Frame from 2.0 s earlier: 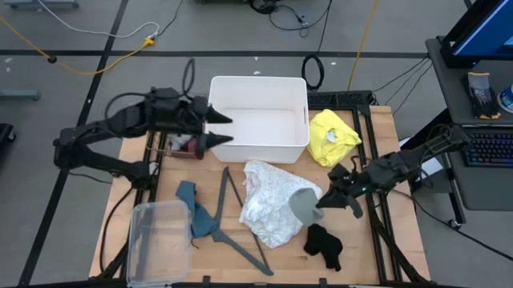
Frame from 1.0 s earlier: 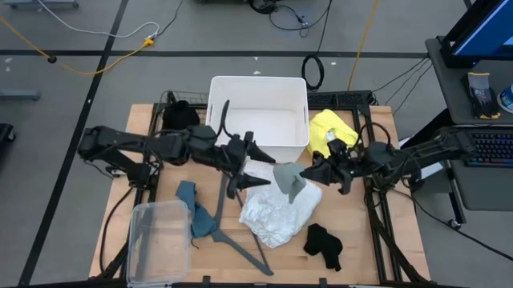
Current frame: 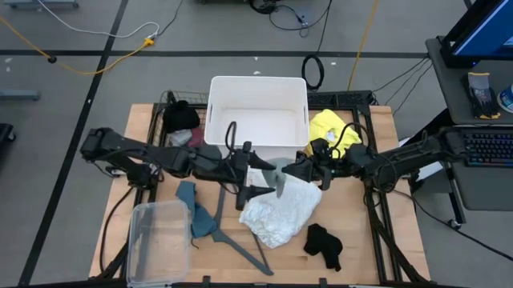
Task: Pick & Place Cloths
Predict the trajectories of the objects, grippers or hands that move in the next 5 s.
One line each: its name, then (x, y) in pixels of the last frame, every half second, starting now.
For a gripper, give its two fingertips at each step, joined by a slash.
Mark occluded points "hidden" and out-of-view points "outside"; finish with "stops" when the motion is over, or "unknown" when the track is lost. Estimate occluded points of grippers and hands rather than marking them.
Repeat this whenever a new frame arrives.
gray-green sock: (277, 174) (278, 174) (280, 177) (279, 188) (261, 209) (220, 231) (179, 238) (156, 233) (153, 234) (161, 240) (167, 244)
robot's left gripper: (276, 168)/(275, 189) (278, 162)/(279, 183) (283, 162)/(284, 179) (285, 177)/(285, 178) (260, 203)/(260, 203) (228, 225)/(228, 225) (184, 235)/(184, 235) (157, 229)/(157, 229) (162, 225)/(163, 225) (166, 228)/(166, 228) (163, 235)/(167, 238)
robot's right gripper: (282, 169)/(282, 169) (282, 170)/(282, 170) (282, 172)/(282, 172) (283, 176)/(283, 175) (289, 194)/(285, 191) (290, 199)/(285, 195) stops

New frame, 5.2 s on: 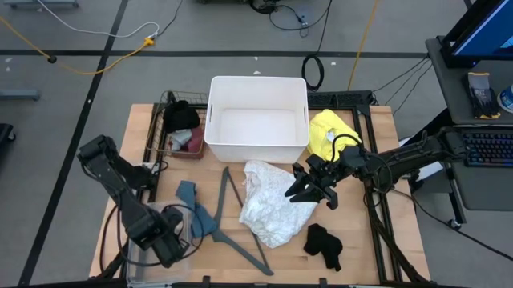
blue sock: (196, 210) (196, 210) (196, 210) (196, 210) (196, 210) (196, 210) (196, 210) (196, 211) (196, 211) (200, 213) (208, 203)
robot's left gripper: (160, 237)/(166, 241) (148, 237)/(161, 246) (180, 199)/(189, 205) (186, 164)/(195, 172) (186, 171)/(195, 177) (185, 179)/(195, 186) (187, 183)/(198, 190) (183, 186)/(194, 194) (185, 188)/(190, 192) (191, 189)/(191, 189) (203, 182)/(203, 182)

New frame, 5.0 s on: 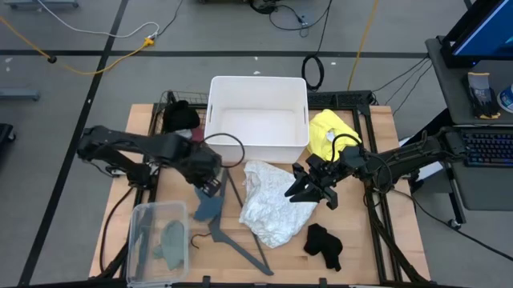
blue sock: (208, 203) (214, 207) (206, 216) (187, 228) (168, 239) (164, 243) (161, 246) (161, 247) (163, 247) stops
robot's left gripper: (203, 182)/(203, 182) (215, 183)/(215, 183) (202, 217)/(202, 217) (183, 240)/(183, 240) (172, 231)/(172, 231) (164, 230)/(164, 230) (154, 237)/(154, 237) (156, 238)/(157, 238) (155, 237)/(162, 241) (133, 242)/(149, 254) (138, 242)/(153, 254)

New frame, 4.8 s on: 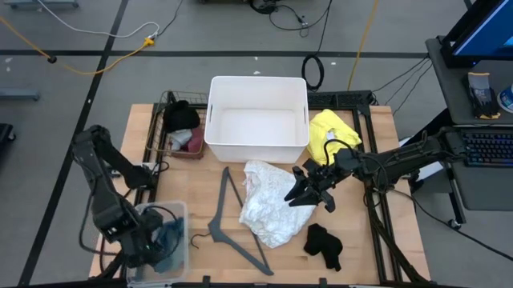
robot's left gripper: (135, 243)/(150, 256) (162, 226)/(174, 236) (190, 181)/(199, 196) (205, 168)/(213, 186) (210, 161)/(218, 181) stops
robot's right gripper: (288, 204)/(285, 200) (291, 208)/(287, 204) (295, 223)/(292, 219) (301, 221)/(300, 218) (325, 226)/(324, 222) (337, 235)/(335, 227) (332, 241)/(328, 229) (327, 246)/(325, 235) (327, 247)/(327, 237) (333, 237)/(333, 232) (332, 243)/(332, 243)

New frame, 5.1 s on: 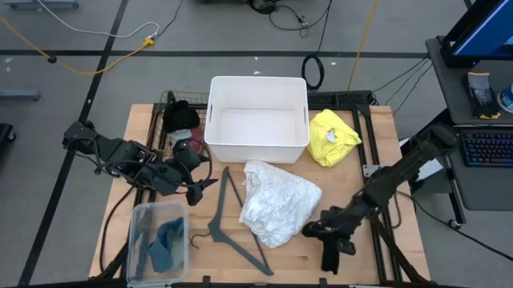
black sock: (325, 242) (320, 238) (328, 229) (326, 218) (309, 204) (292, 190) (276, 180) (273, 178) (267, 185) (231, 200) (188, 217)
robot's left gripper: (211, 159)/(219, 179) (213, 160)/(221, 179) (215, 160)/(223, 179) (215, 160)/(223, 180) (233, 166)/(237, 187) (263, 169)/(265, 191) (279, 180)/(279, 200) (282, 185)/(280, 200) (274, 203)/(274, 203) (254, 212)/(254, 213) (206, 226)/(206, 226)
robot's right gripper: (330, 246)/(330, 246) (323, 242)/(323, 242) (331, 231)/(331, 231) (333, 229)/(333, 229) (315, 207)/(315, 207) (288, 195)/(288, 195) (268, 187)/(268, 187) (265, 184)/(265, 184) (264, 192)/(264, 187) (273, 207)/(272, 197) (282, 208)/(280, 198)

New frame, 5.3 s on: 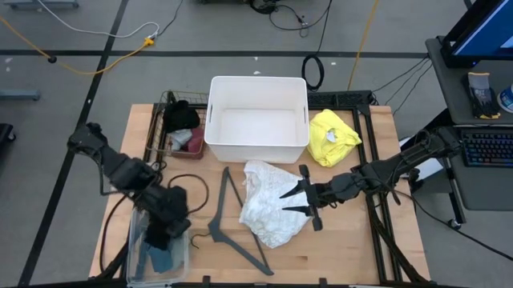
black sock: (163, 226) (163, 231) (163, 236) (163, 240) (163, 244) (167, 247) stops
robot's left gripper: (175, 234)/(175, 234) (158, 232)/(158, 232) (165, 246)/(165, 246) (170, 247)/(171, 247) (165, 251)/(172, 254) (153, 264)/(167, 270) (188, 228)/(192, 230) (197, 206)/(193, 215) (202, 199)/(198, 207) stops
robot's right gripper: (282, 208)/(280, 198) (282, 208)/(280, 199) (282, 208)/(280, 198) (282, 208)/(280, 198) (282, 208)/(280, 198) (285, 207)/(284, 198) (289, 206)/(288, 197) (298, 208)/(294, 196) (277, 214)/(272, 197) (270, 213)/(266, 196) (275, 215)/(271, 201)

